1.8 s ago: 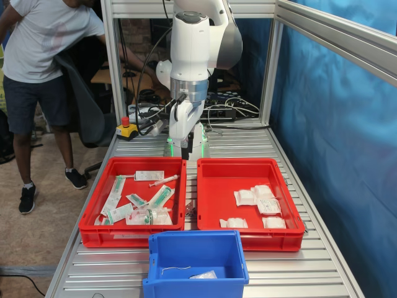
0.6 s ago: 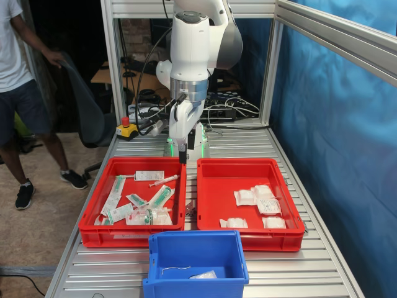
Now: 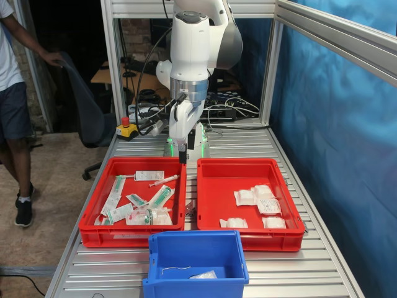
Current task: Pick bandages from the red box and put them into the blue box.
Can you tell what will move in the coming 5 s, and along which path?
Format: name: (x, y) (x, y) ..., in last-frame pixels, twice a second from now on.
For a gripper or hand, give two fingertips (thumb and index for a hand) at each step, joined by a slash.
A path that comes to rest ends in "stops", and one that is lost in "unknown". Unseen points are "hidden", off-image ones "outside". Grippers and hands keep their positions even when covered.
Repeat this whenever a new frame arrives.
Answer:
human hand on the right: (61, 67)/(66, 63) (38, 93)/(45, 98) (30, 89)/(33, 96) (21, 85)/(21, 94) (15, 82)/(13, 92) (14, 81)/(12, 91) (13, 81)/(12, 91) (11, 82)/(11, 92) (13, 81)/(11, 91) (13, 81)/(9, 91) (10, 82)/(5, 92)
gripper: (190, 145)/(182, 158) (193, 147)/(186, 160) (215, 151)/(214, 166) (232, 164)/(236, 178) (230, 179)/(234, 194) (228, 181)/(231, 195) (225, 185)/(228, 200) (222, 195)/(223, 211) (221, 198)/(222, 215) stops

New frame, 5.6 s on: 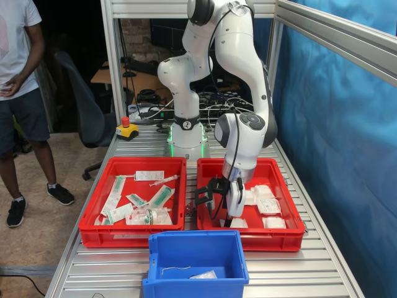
human hand on the left: (7, 87)/(9, 91) outside outside outside (3, 61)/(5, 68) (4, 60)/(6, 66) (7, 59)/(7, 67) stops
human hand on the right: (6, 84)/(1, 93) (8, 82)/(1, 90) (9, 80)/(2, 86) (12, 78)/(4, 83) (13, 75)/(7, 82) (14, 72)/(7, 78) (14, 67)/(4, 73) (15, 66)/(6, 72) (17, 64)/(9, 71) stops
gripper: (226, 205)/(228, 222) (228, 206)/(230, 223) (230, 205)/(233, 223) (230, 206)/(233, 224) (229, 207)/(232, 225) (230, 208)/(233, 225) (234, 210)/(237, 227) (234, 212)/(238, 230) (235, 212)/(239, 230) stops

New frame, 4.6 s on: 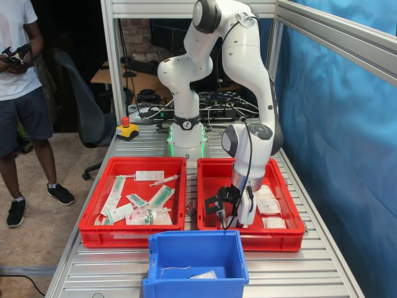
white wrapped bandage: (234, 225) (234, 224) (234, 223) (235, 220) (237, 205) (238, 183) (227, 174) (215, 177) (204, 194) (195, 212) (196, 212)
human hand on the right: (17, 63)/(9, 71) (17, 63)/(9, 71) (28, 58)/(21, 67) (29, 58)/(23, 66) outside outside outside outside outside outside outside
gripper: (235, 213)/(239, 230) (236, 216)/(238, 227) (237, 220)/(238, 223) (237, 218)/(238, 222) (240, 202)/(241, 206) (241, 178)/(241, 182) (229, 170)/(228, 173) (217, 170)/(215, 173) (205, 194)/(203, 196) (200, 208)/(197, 211) (200, 209)/(198, 212)

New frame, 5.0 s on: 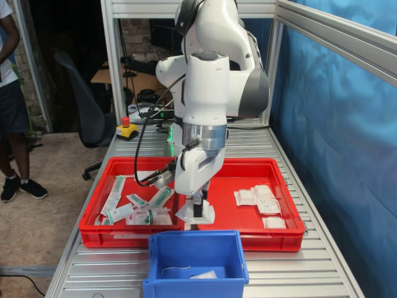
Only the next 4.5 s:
human hand on the right: outside (2, 64)/(1, 71) outside outside outside (153, 85)/(159, 87) stops
gripper: (200, 209)/(198, 212) (200, 211)/(198, 214) (202, 210)/(196, 217) (204, 207)/(193, 220) (213, 204)/(202, 219) (231, 194)/(227, 208) (232, 178)/(233, 189) (211, 162)/(211, 173) (200, 155)/(199, 167) (190, 145)/(186, 156)

